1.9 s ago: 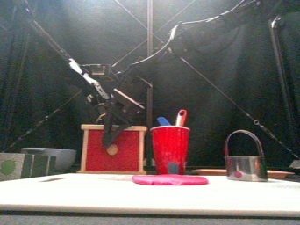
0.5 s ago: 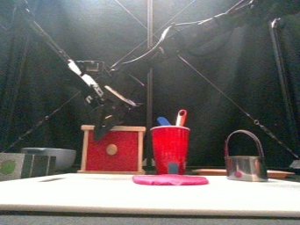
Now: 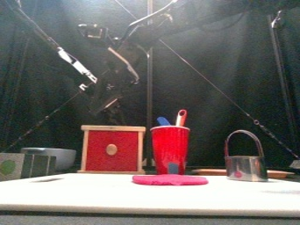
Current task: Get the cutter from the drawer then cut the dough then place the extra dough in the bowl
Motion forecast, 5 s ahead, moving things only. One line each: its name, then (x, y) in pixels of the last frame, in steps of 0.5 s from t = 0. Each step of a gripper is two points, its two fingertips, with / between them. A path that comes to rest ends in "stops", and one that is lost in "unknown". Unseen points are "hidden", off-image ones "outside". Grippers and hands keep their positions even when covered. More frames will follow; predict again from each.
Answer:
metal cutter with arched handle: (246, 160) (246, 160) (246, 160) (246, 160) (239, 156) (199, 152) (169, 152) stops
left gripper: (126, 127)/(120, 126) (135, 91)/(133, 93) (123, 65)/(121, 70) (118, 68)/(116, 74) (113, 73)/(112, 78) (106, 85)/(103, 90) (99, 95)/(96, 100) (99, 95)/(96, 100) (112, 99)/(109, 105) (131, 104)/(128, 111) (148, 109)/(145, 119)
right gripper: (90, 113)/(94, 115) (154, 86)/(158, 88) (211, 114)/(218, 111) (227, 136)/(237, 132) (233, 144)/(240, 141) (195, 140)/(198, 138) (166, 138)/(167, 136) (165, 141)/(167, 133) (169, 108)/(173, 92) (176, 106)/(181, 90) (181, 117)/(187, 102)

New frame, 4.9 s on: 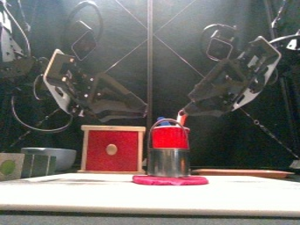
flat pink dough: (170, 180) (170, 180) (170, 180) (170, 180) (170, 180) (170, 181) (170, 181) (170, 181) (169, 181) (166, 178) (163, 177)
left gripper: (148, 106)/(145, 116) (149, 118)/(145, 129) (152, 127)/(148, 136) (155, 136)/(151, 142) (157, 144)/(154, 148) (157, 147)/(153, 151) (157, 149)/(154, 153) (157, 150)/(154, 154) (157, 149)/(154, 154) (155, 144)/(151, 150) (154, 141)/(150, 147)
right gripper: (183, 112)/(189, 97) (173, 138)/(178, 123) (175, 141)/(179, 130) (177, 144)/(180, 136) (178, 147)/(180, 142) (177, 150)/(180, 146) (176, 152)/(180, 149) (175, 153)/(180, 150) (175, 153)/(180, 150) (175, 151)/(179, 148) (175, 150)/(179, 140)

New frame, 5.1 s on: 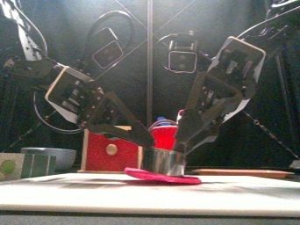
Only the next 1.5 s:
left gripper: (154, 141)/(150, 147) (151, 129)/(147, 134) (140, 151)/(137, 155) (142, 171)/(138, 175)
right gripper: (175, 151)/(179, 139) (155, 143)/(157, 128) (161, 140)/(163, 130) (162, 144)/(163, 131)

